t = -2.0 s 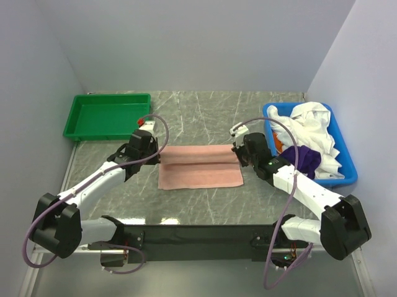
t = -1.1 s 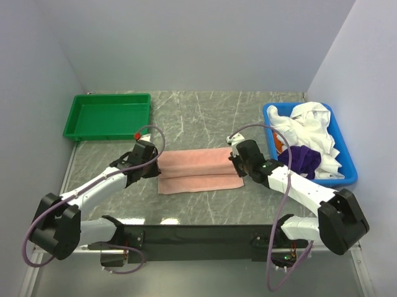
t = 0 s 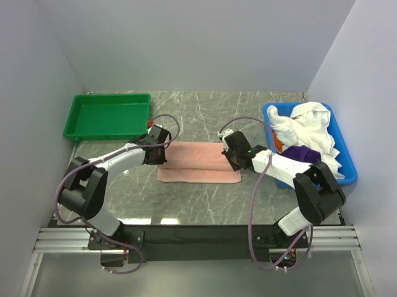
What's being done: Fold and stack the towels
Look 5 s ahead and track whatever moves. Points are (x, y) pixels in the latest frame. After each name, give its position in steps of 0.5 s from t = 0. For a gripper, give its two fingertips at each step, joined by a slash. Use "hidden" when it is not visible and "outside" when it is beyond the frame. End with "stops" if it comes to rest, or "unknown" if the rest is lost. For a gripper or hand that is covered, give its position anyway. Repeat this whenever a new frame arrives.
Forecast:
robot's left gripper: (159, 161)/(159, 161) (158, 155)/(158, 155) (158, 167)/(158, 167) (157, 175)/(161, 174) (145, 161)/(165, 155) (162, 163)/(177, 160) (164, 179)/(180, 177) (163, 189)/(178, 187) (159, 184)/(177, 179) (155, 186)/(165, 182) (149, 181)/(166, 172)
robot's right gripper: (236, 163)/(236, 163) (238, 157)/(238, 157) (238, 162)/(238, 162) (237, 169)/(240, 167) (232, 159)/(242, 155) (224, 159)/(231, 158) (223, 170)/(230, 169) (226, 184)/(233, 183) (226, 169)/(232, 169) (235, 177)/(239, 179) (232, 166)/(238, 167)

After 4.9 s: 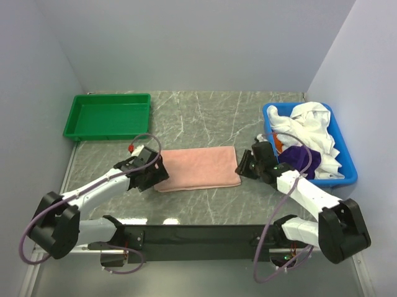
pink towel: (197, 169) (201, 167) (209, 163) stops
robot's left gripper: (150, 185)/(166, 177) (120, 163)/(140, 152) (118, 165)/(139, 156) (121, 163)/(141, 154) (121, 162)/(141, 153) (122, 162)/(142, 153) (122, 162)/(141, 153) (121, 162)/(140, 152) (122, 163)/(140, 153) (126, 165)/(144, 155) (148, 175)/(162, 162)
robot's right gripper: (235, 170)/(241, 172) (196, 175)/(204, 171) (216, 177)/(225, 174) (199, 156)/(203, 155) (173, 158)/(175, 158) (170, 162)/(178, 158) (172, 189)/(178, 181) (178, 191)/(184, 182) (176, 192)/(181, 185) (179, 186)/(179, 186) (179, 181)/(179, 181)

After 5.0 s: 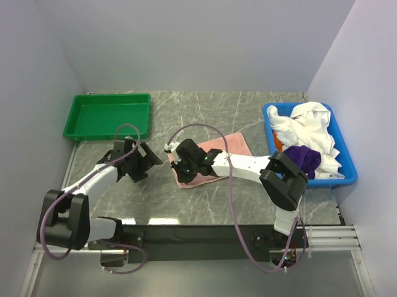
pink towel: (210, 160) (208, 162) (209, 162) (209, 162) (209, 162) (209, 162) (210, 161) (210, 160) (208, 160) (207, 160) (199, 153)
robot's left gripper: (148, 175)/(162, 162) (158, 175)/(171, 162) (135, 163)/(151, 150) (122, 163)/(139, 151) (121, 163)/(138, 151) (122, 163)/(139, 152) (131, 168)/(147, 156) (158, 171)/(171, 158) (174, 171)/(185, 158) (175, 170)/(181, 161) (174, 169)/(176, 166)
robot's right gripper: (179, 181)/(179, 181) (176, 182)/(178, 180) (171, 194)/(178, 185) (177, 193)/(184, 182) (176, 194)/(182, 184) (177, 190)/(181, 185) (180, 183)/(180, 183) (181, 180)/(181, 180) (178, 178)/(178, 178) (176, 178)/(176, 178) (173, 180)/(178, 177)

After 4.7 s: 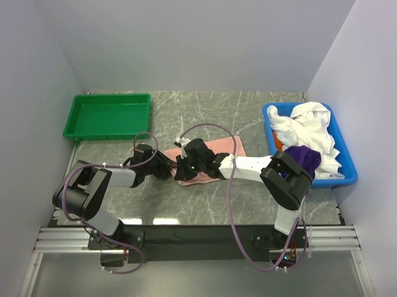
pink towel: (206, 160) (196, 150) (185, 140) (170, 126) (151, 113) (137, 109) (129, 110) (124, 112) (119, 114) (116, 115) (116, 116)
robot's left gripper: (175, 170)/(178, 164) (174, 169)/(175, 168) (166, 143)/(166, 143) (146, 114)/(146, 114) (117, 102)/(117, 102) (106, 105)/(107, 105) (101, 109)/(102, 109) (94, 110)/(94, 110) (89, 109)/(89, 109) (87, 108)/(87, 108) (86, 107)/(87, 107)
robot's right gripper: (176, 178)/(176, 178) (175, 181)/(184, 174) (190, 173)/(201, 164) (197, 183)/(207, 175) (194, 182)/(203, 174) (190, 181)/(200, 173) (189, 181)/(199, 173) (188, 182)/(198, 174) stops

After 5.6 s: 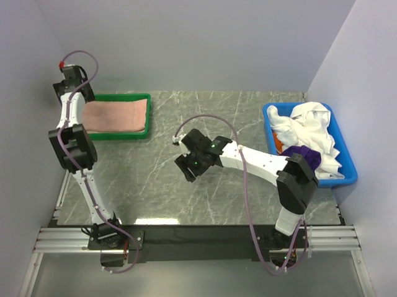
large white towel: (305, 135) (305, 135) (305, 135) (304, 133) (306, 117) (286, 94) (241, 101) (237, 130) (233, 158) (232, 165) (214, 172)
robot's left gripper: (68, 105)/(86, 100) (106, 90)/(127, 83) (141, 143)/(161, 141) (142, 141)/(161, 140) (142, 142)/(162, 140) (143, 142)/(162, 141) (131, 141)/(150, 137) (123, 139)/(142, 133) (129, 141)/(148, 135) stops
robot's right gripper: (187, 180)/(197, 171) (231, 131)/(251, 129) (282, 123)/(301, 130) (287, 133)/(291, 135) (310, 80)/(310, 80) outside (180, 96)/(180, 96) (181, 167)/(194, 153) (215, 143)/(231, 142) (225, 148)/(233, 151) (207, 149)/(207, 149)

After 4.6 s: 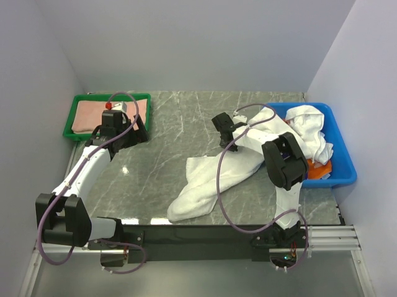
large white towel: (232, 165) (208, 174) (198, 177) (197, 176) (197, 176) (193, 182) (187, 190) stops
robot's left gripper: (131, 142)/(149, 136) (131, 142)/(149, 136) (135, 142)/(153, 136) (163, 133)/(180, 128) (181, 142)/(196, 140) (178, 158)/(178, 158) (163, 156)/(180, 158) (154, 140)/(171, 136) (160, 131)/(177, 126) (161, 133)/(178, 129) (161, 142)/(177, 138)
robot's right gripper: (228, 148)/(230, 149) (194, 152)/(194, 152) (189, 133)/(202, 131) (231, 127)/(242, 129) (227, 138)/(237, 140) (216, 156)/(226, 158) (214, 151)/(226, 152) (228, 146)/(239, 148) (232, 145)/(243, 148) (234, 143)/(244, 146) (236, 147)/(236, 147)

